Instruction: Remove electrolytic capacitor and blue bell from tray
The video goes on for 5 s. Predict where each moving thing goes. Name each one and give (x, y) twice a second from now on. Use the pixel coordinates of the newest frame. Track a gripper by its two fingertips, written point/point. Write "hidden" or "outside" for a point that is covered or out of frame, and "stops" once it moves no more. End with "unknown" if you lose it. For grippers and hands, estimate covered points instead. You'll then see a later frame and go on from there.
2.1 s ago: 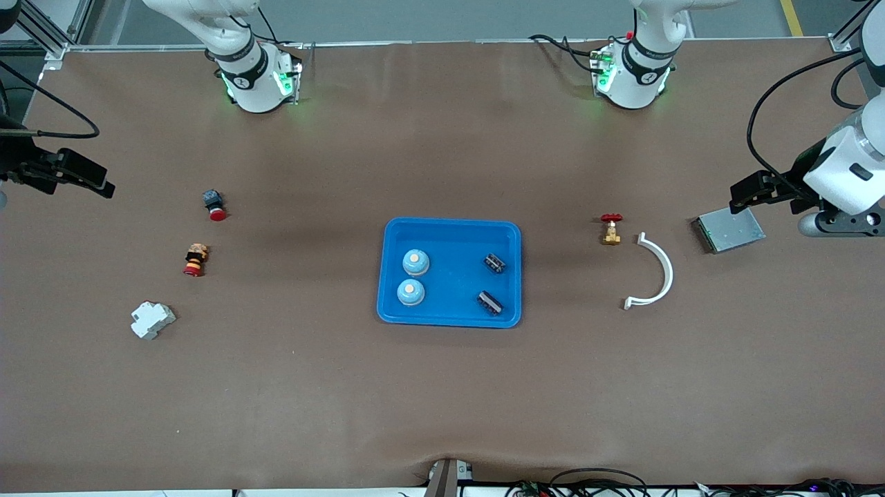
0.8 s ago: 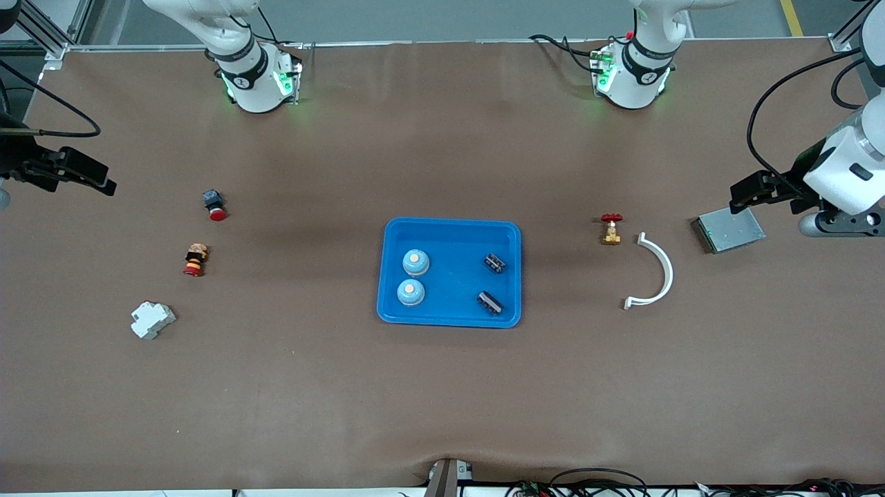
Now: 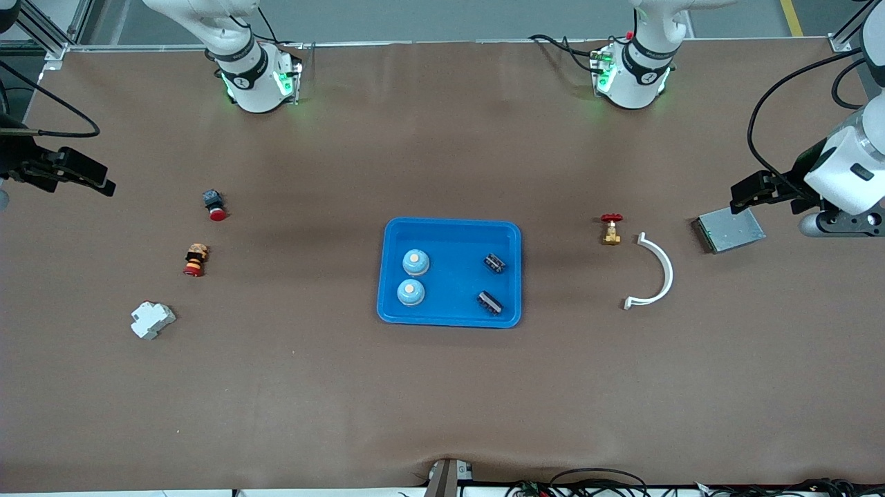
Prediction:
robot's left gripper: (734, 210)/(789, 209) (734, 210)/(789, 209) (709, 215)/(762, 209) (643, 237)/(691, 224) (593, 271)/(631, 247) (561, 295)/(589, 264) (521, 306)/(544, 273) (497, 315)/(519, 285) (490, 323)/(510, 293) (484, 323)/(504, 293) (477, 315)/(498, 287)
robot's right gripper: (58, 188)/(112, 191) (53, 187)/(106, 191) (52, 187)/(105, 191) (51, 186)/(103, 191) (48, 186)/(100, 191) (54, 187)/(106, 191) (132, 194)/(182, 200) (222, 220)/(269, 227) (285, 233)/(328, 243) (346, 234)/(384, 246) (379, 245)/(414, 257)

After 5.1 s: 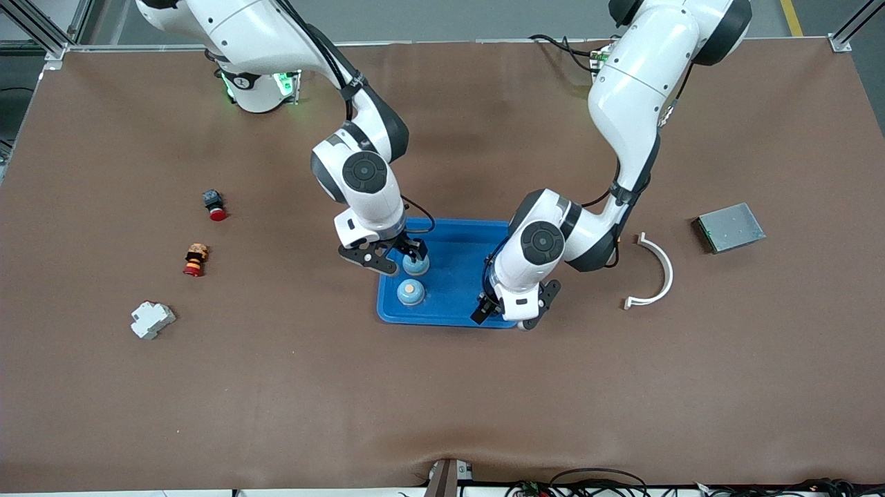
light blue bell: (415, 261) (415, 261) (415, 261) (415, 261) (415, 261) (415, 261) (400, 269) (364, 271) (320, 270) (293, 269) (285, 268)
dark brown cylindrical capacitor: (489, 302) (489, 302) (489, 302) (489, 302) (489, 302) (489, 302) (493, 306) (517, 302) (550, 296) (601, 284) (669, 275)
robot's left gripper: (478, 315)/(498, 287) (481, 314)/(501, 286) (483, 313)/(502, 285) (482, 311)/(502, 284) (482, 311)/(501, 284) (489, 306)/(496, 295) (490, 308)/(497, 298) (502, 312)/(510, 301) (542, 301)/(552, 290) (603, 285)/(616, 278) (660, 274)/(674, 270)
robot's right gripper: (379, 246)/(414, 258) (388, 251)/(421, 264) (393, 250)/(426, 263) (394, 250)/(426, 263) (399, 252)/(430, 265) (405, 257)/(427, 266) (391, 259)/(415, 269) (333, 277)/(359, 283) (298, 270)/(324, 272) (282, 264)/(307, 264) (268, 265)/(292, 264)

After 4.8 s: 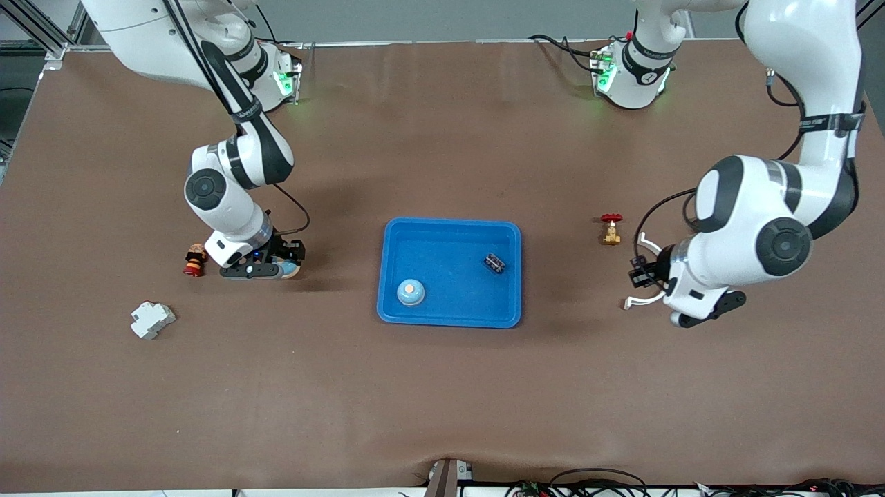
dark brown cylindrical capacitor: (640, 275) (702, 275) (697, 290) stops
robot's left gripper: (634, 276)/(648, 270) (692, 277)/(707, 274) (690, 294)/(705, 292) (690, 297)/(704, 295) (691, 297)/(705, 296) (683, 295)/(697, 293) (681, 294)/(694, 293) (676, 298)/(712, 295) (696, 290)/(737, 285) (693, 278)/(735, 268) (653, 269)/(693, 250)
robot's right gripper: (273, 263)/(297, 262) (268, 265)/(292, 264) (272, 264)/(296, 262) (265, 265)/(299, 264) (310, 252)/(349, 257) (379, 254)/(415, 264) (389, 272)/(424, 284) (395, 280)/(429, 291) (397, 283)/(431, 295) (393, 287)/(427, 297) (392, 289)/(426, 298)

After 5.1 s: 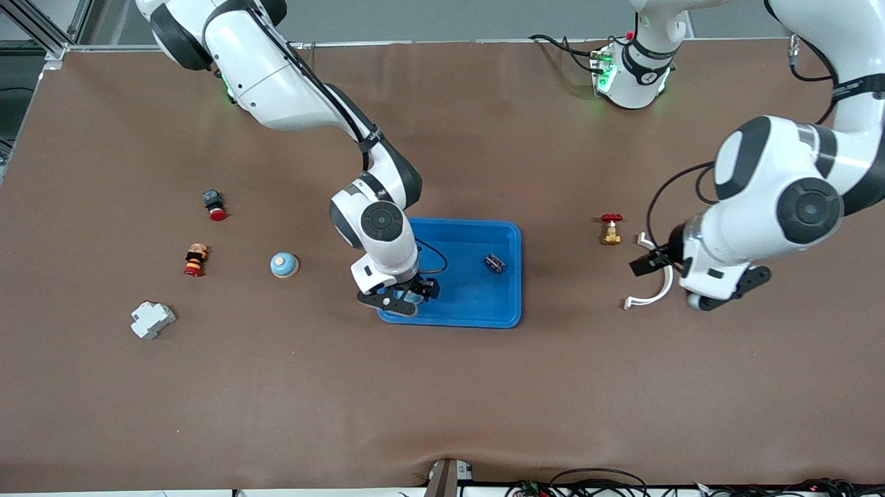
light blue bell: (411, 291) (411, 291) (410, 291) (380, 297) (349, 303) (312, 308) (272, 312) (252, 318) (260, 318) (266, 318) (269, 316)
robot's left gripper: (637, 266)/(676, 246) (579, 251)/(616, 228) (540, 257)/(572, 230) (520, 269)/(544, 238) (510, 282)/(528, 248) (495, 284)/(512, 250) (491, 287)/(508, 254) (488, 286)/(504, 254) stops
robot's right gripper: (393, 289)/(427, 297) (399, 290)/(423, 296) (400, 290)/(423, 296) (391, 278)/(415, 286) (354, 292)/(380, 297) (298, 307)/(325, 307) (258, 315)/(284, 311) (236, 321)/(261, 314) (245, 323)/(269, 316) (253, 324)/(277, 316) (253, 321)/(277, 314)

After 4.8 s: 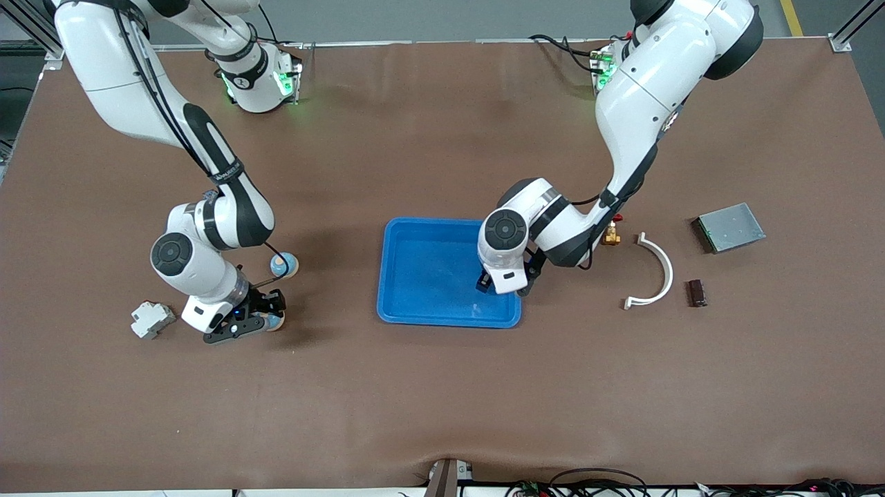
short black capacitor: hidden hidden hidden hidden (556, 282) (608, 265) (636, 259) (649, 258) (638, 265) (626, 272) (627, 274)
robot's left gripper: (486, 281)/(502, 251) (489, 278)/(497, 260) (490, 276)/(495, 264) (498, 285)/(505, 274) (536, 283)/(546, 272) (605, 267)/(618, 259) (657, 256)/(672, 251) (656, 263)/(670, 259) (640, 270)/(654, 268) (625, 278)/(639, 276) (629, 280)/(642, 278)
robot's right gripper: (255, 322)/(279, 314) (253, 320)/(276, 313) (253, 320)/(277, 313) (254, 319)/(277, 313) (254, 320)/(278, 313) (256, 320)/(279, 313) (251, 320)/(284, 311) (225, 317)/(263, 308) (167, 314)/(209, 309) (122, 306)/(166, 307) (105, 290)/(152, 292)

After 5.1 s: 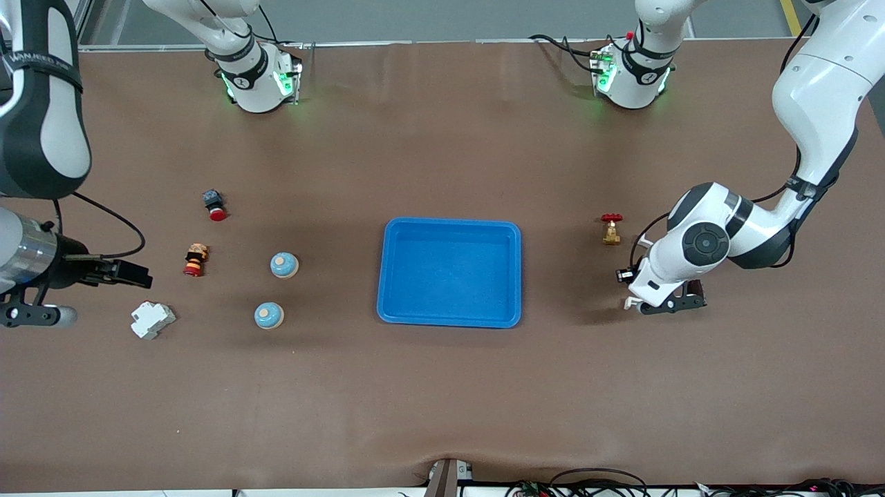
robot's left gripper: (629, 280)/(642, 278) (622, 281)/(650, 277) (623, 285)/(660, 279) (644, 290)/(681, 283) (666, 293)/(704, 285) (690, 283)/(733, 278) (735, 261)/(779, 260) (749, 247)/(796, 244) (765, 249)/(814, 247) (742, 245)/(795, 246) (732, 228)/(787, 229)
robot's right gripper: (101, 282)/(149, 284) (82, 252)/(134, 253) (77, 240)/(131, 241) (65, 236)/(120, 238) (61, 233)/(115, 236) (55, 232)/(108, 236) (56, 230)/(109, 233) (55, 223)/(110, 223) (50, 216)/(106, 215) (34, 208)/(95, 208) (33, 211)/(94, 210)

